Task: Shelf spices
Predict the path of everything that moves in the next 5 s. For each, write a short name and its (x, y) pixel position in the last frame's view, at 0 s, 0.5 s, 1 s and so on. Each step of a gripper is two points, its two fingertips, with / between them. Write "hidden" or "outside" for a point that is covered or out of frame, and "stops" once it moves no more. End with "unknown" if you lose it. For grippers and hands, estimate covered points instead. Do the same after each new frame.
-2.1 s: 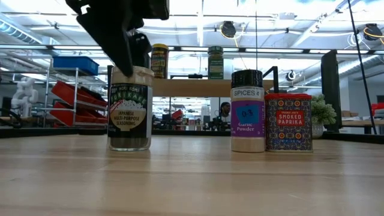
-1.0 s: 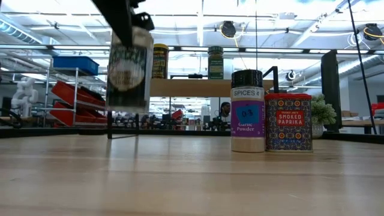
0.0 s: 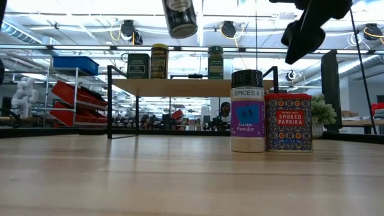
furikake seasoning jar: (179, 8) (182, 13) (181, 17) (182, 21) (184, 26) (183, 30) (184, 36) (184, 45) (182, 55) (180, 60) (177, 61)
red smoked paprika tin: (289, 122) (289, 122) (289, 122) (289, 122) (287, 122) (290, 116) (293, 98) (292, 74) (281, 47) (264, 27) (253, 22)
robot's left gripper: (178, 0)/outside (180, 5)/outside (180, 10)/outside (181, 15)/(181, 4) (182, 23)/(182, 14) (182, 25)/(183, 16) (183, 28)/(184, 19) (185, 42)/(184, 35) (184, 48)/(183, 41) (181, 55)/(179, 48) (179, 56)/(177, 50)
robot's right gripper: (302, 37)/(288, 64) (285, 64)/(274, 81) (289, 88)/(275, 104) (290, 106)/(277, 115) (287, 107)/(278, 114) (289, 105)/(282, 113) (290, 80)/(284, 91) (293, 59)/(287, 72) (288, 30)/(282, 46) (263, 8)/(262, 24) (254, 9)/(254, 23)

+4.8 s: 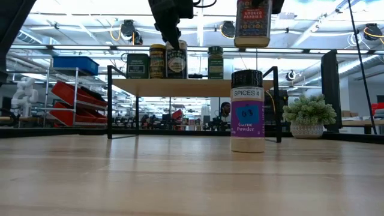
red smoked paprika tin: (253, 22) (253, 23) (252, 24) (251, 26) (249, 30) (248, 33) (247, 35) (247, 35) (249, 35) stops
robot's left gripper: (179, 56)/(177, 50) (180, 55)/(177, 49) (183, 58)/(181, 52) (181, 61)/(179, 55) (180, 61)/(179, 56) (180, 61)/(178, 55) (183, 50)/(181, 44) (190, 33)/(190, 27) (206, 17)/(212, 9) (205, 24)/(209, 13) (211, 34)/(215, 23)
robot's right gripper: (255, 7)/(255, 21) (254, 9)/(253, 23) (254, 10)/(253, 23) (253, 12)/(252, 25) (251, 16)/(251, 28) (250, 19)/(250, 31) (249, 23)/(249, 34) (249, 23)/(251, 33) (249, 20)/(251, 29) (252, 23)/(253, 31) (252, 24)/(253, 31)

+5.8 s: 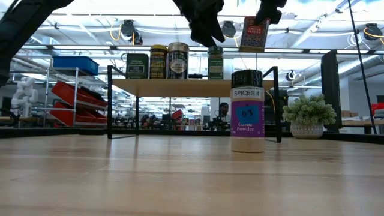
red smoked paprika tin: (254, 35) (251, 33) (250, 31) (251, 32) (244, 35) (231, 41) (224, 62) (218, 66) (216, 67) stops
green-lidded spice jar: (215, 64) (215, 63) (215, 61) (216, 50) (210, 31) (198, 7) (193, 2) (194, 2) (194, 2) (196, 1) (220, 2)
robot's left gripper: (218, 51)/(223, 42) (218, 57)/(223, 48) (216, 59)/(220, 54) (217, 51)/(221, 46) (210, 24)/(213, 16) (197, 1)/outside outside outside outside outside outside
robot's right gripper: (256, 23)/(256, 32) (253, 20)/(251, 29) (253, 20)/(252, 29) (255, 21)/(253, 29) (253, 21)/(251, 29) (233, 33)/(232, 39) (226, 52)/(224, 59) (220, 58)/(219, 65) (217, 58)/(216, 65) (218, 40)/(217, 49) (250, 1)/(248, 12)

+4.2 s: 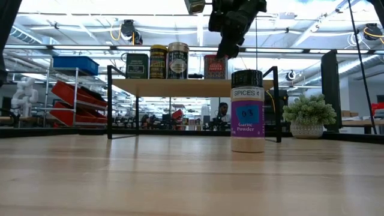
green-lidded spice jar: (194, 2) (202, 1) (232, 2) (241, 13) (240, 34) (236, 52) (236, 59) (236, 60) stops
robot's left gripper: outside outside outside (236, 6)/outside (237, 29)/(241, 20) (235, 44)/(238, 37) (234, 49)/(238, 44) (234, 50)/(238, 44) (235, 50)/(239, 45) (235, 52)/(240, 46) (236, 53)/(240, 48)
robot's right gripper: (217, 57)/(216, 64) (227, 29)/(227, 37) outside outside/(251, 6) outside/(258, 3) stops

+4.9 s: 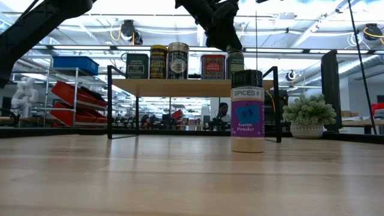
robot's left gripper: (236, 53)/(240, 48) (236, 53)/(240, 48) (236, 53)/(239, 48) (235, 53)/(239, 48) (231, 34)/(235, 29) outside outside stops
robot's right gripper: outside/(258, 2) outside/(258, 2) outside/(258, 2) outside/(258, 2) outside/(258, 2) outside outside/(251, 23) (248, 22)/(235, 56) (253, 68)/(243, 92) (250, 79)/(246, 96) (254, 76)/(252, 89)

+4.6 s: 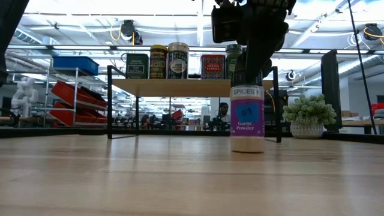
purple garlic powder bottle: (247, 110) (250, 104) (253, 98) (254, 79) (252, 50) (255, 33) (259, 24) (260, 26) (256, 45) (253, 55) (252, 60)
robot's right gripper: (250, 80)/(246, 95) (255, 75)/(252, 88) (258, 71)/(255, 85) (262, 52)/(260, 67) (259, 24)/(260, 41) (260, 5)/(261, 22) outside/(269, 6) (268, 13)/(267, 21) (261, 34)/(258, 39) (258, 37)/(254, 42) (256, 44)/(252, 49)

